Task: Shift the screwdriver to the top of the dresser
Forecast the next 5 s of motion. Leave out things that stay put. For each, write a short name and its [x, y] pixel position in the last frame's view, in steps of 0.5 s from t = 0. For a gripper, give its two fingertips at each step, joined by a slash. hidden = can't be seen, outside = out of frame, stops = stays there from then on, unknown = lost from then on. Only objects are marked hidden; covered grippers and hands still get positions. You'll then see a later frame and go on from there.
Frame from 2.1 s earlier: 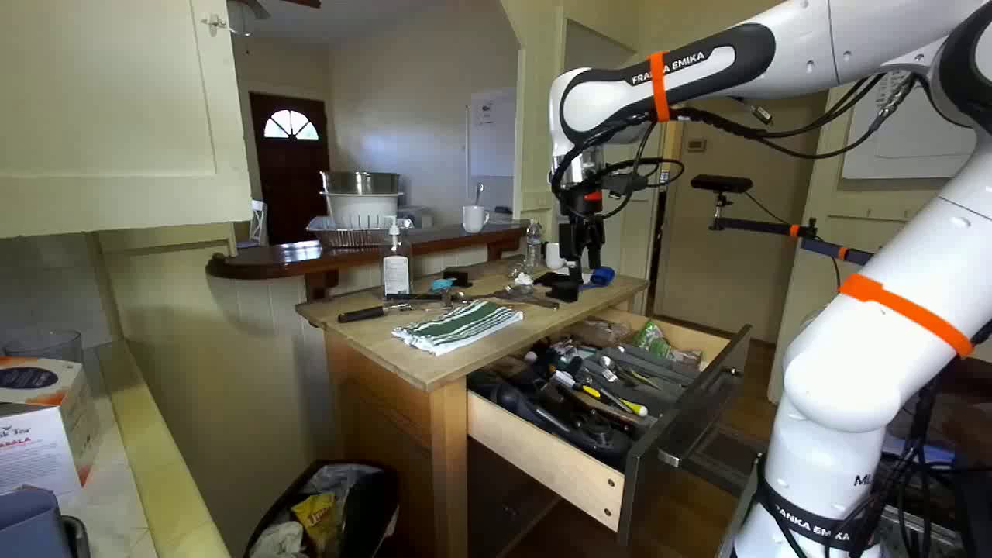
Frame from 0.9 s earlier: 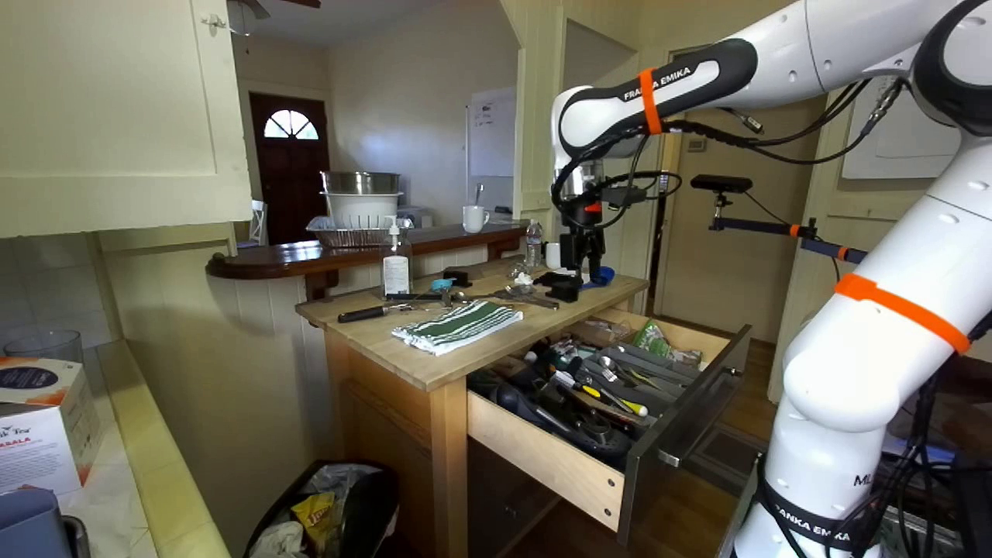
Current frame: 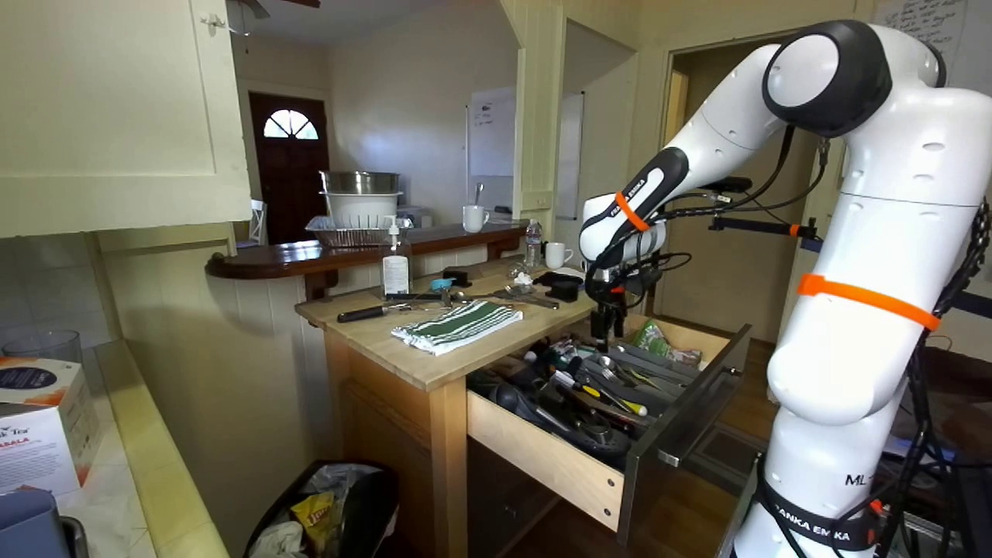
yellow and black screwdriver: [611, 401] [611, 401] [611, 401] [611, 401] [611, 401] [611, 401] [611, 401] [612, 403] [614, 405] [623, 386] [615, 316]
gripper: [617, 337]/[603, 352] [623, 340]/[609, 355] [625, 346]/[611, 358] [612, 357]/[597, 369] [606, 371]/[590, 383] [595, 377]/[585, 384] [590, 383]/[581, 391] [592, 390]/[582, 397] [591, 392]/[586, 395] [598, 374]/[593, 377] [594, 305]/[588, 307]

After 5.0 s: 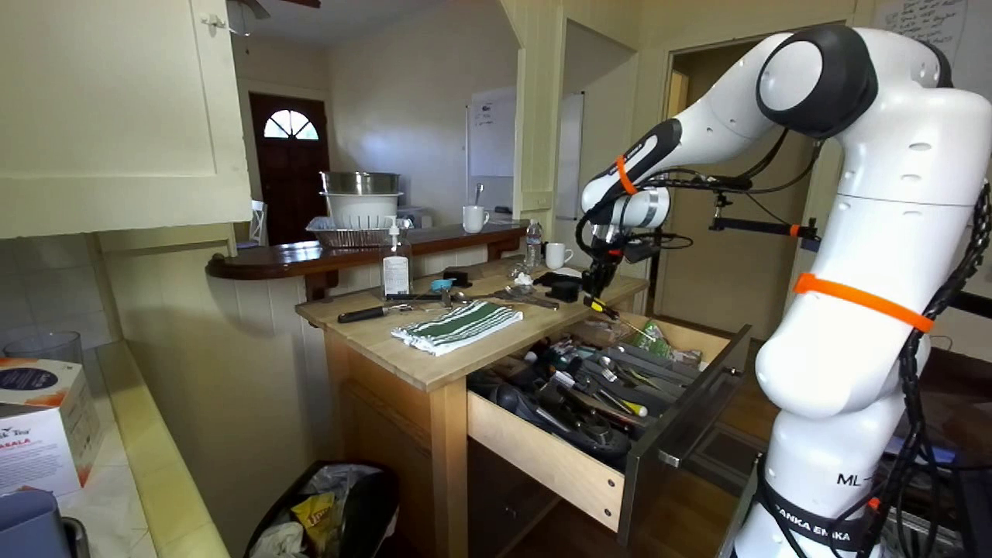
yellow and black screwdriver: [615, 316] [585, 300] [555, 284] [524, 269] [477, 267] [443, 278] [423, 288] [411, 301] [402, 310] [395, 316] [395, 316]
gripper: [594, 305]/[588, 307] [541, 267]/[538, 272] [526, 270]/[524, 275] [504, 262]/[504, 267] [451, 260]/[454, 266] [418, 275]/[424, 281] [395, 289]/[401, 296] [389, 301]/[396, 307] [386, 308]/[393, 314] [381, 290]/[397, 305] [418, 238]/[431, 255]

